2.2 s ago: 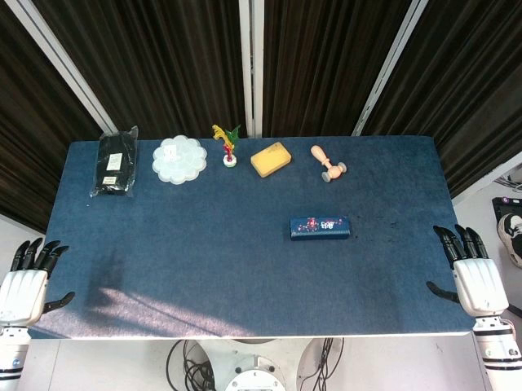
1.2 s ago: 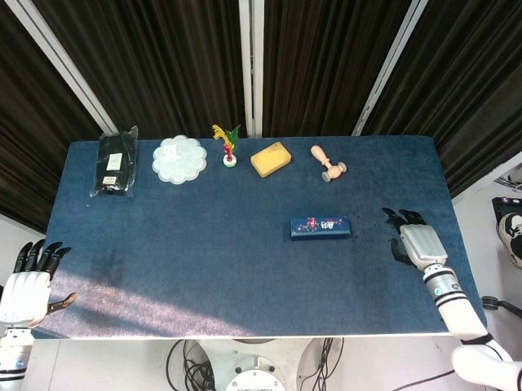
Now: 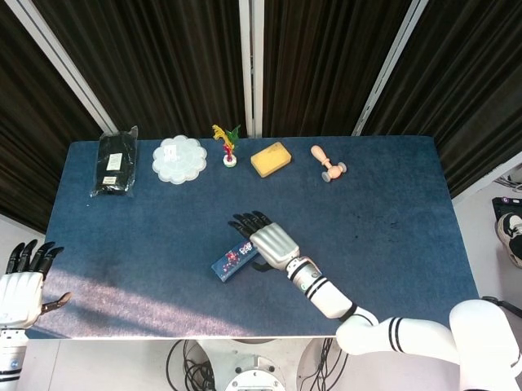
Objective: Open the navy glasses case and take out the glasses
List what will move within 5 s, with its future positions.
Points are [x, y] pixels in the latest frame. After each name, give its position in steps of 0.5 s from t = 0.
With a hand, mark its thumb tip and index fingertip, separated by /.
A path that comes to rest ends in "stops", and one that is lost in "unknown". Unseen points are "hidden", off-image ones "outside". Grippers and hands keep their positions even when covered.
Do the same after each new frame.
navy glasses case: [239, 257] [244, 253] [267, 234] [281, 224] [281, 224] [270, 233] [268, 235] [268, 235] [267, 234] [293, 238] [307, 235]
right robot hand: [252, 264]/[228, 222] [223, 296]/[190, 270] [255, 272]/[231, 261] [329, 257]/[306, 226] [306, 222]/[289, 195] [272, 232]/[253, 210] [269, 239]/[249, 212] [270, 240]/[253, 216] [270, 238]/[258, 220] [291, 235]/[283, 218] [304, 227]/[292, 201]

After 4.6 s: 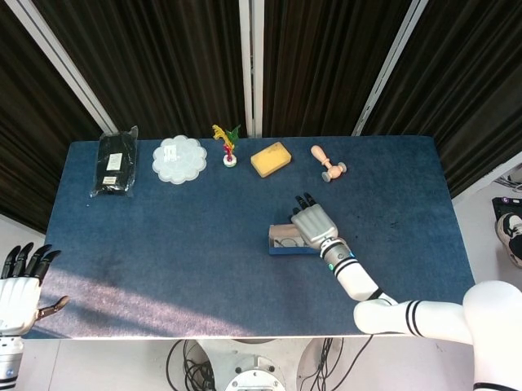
navy glasses case: [299, 239] [308, 234] [311, 232] [311, 232] [309, 227] [307, 221] [307, 221] [306, 222] [308, 233] [302, 246] [300, 248]
thin-framed glasses: [299, 244] [311, 244] [315, 244] [315, 244] [310, 238] [304, 231] [304, 232] [303, 233] hidden [291, 240] [291, 240]
right robot hand: [297, 235]/[290, 218] [306, 225]/[293, 196] [322, 248]/[301, 206] [315, 258]/[291, 215] [295, 245]/[272, 204] [289, 228]/[269, 187] [330, 228]/[312, 181] [328, 236]/[308, 193] [302, 253]/[278, 217] [279, 251]/[253, 210] [281, 240]/[262, 211]

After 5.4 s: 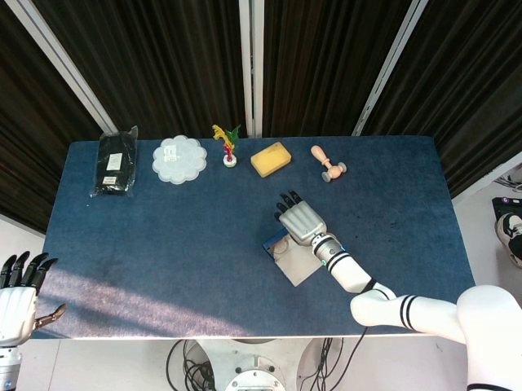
navy glasses case: [300, 248] [300, 248] [300, 248] [300, 241] [296, 229] [290, 221] [292, 225] stops
thin-framed glasses: [291, 240] [291, 240] [291, 240] [291, 232] [289, 224] [291, 229] [301, 248] [302, 249] [302, 249] [302, 250] [287, 255]
right robot hand: [286, 231]/[276, 215] [286, 231]/[276, 217] [286, 231]/[276, 217] [288, 224]/[279, 208] [287, 215]/[279, 197] [283, 210]/[275, 190] [288, 222]/[277, 198] [295, 237]/[283, 215] [302, 247]/[292, 230] [303, 249]/[293, 232] [284, 254]/[276, 238]

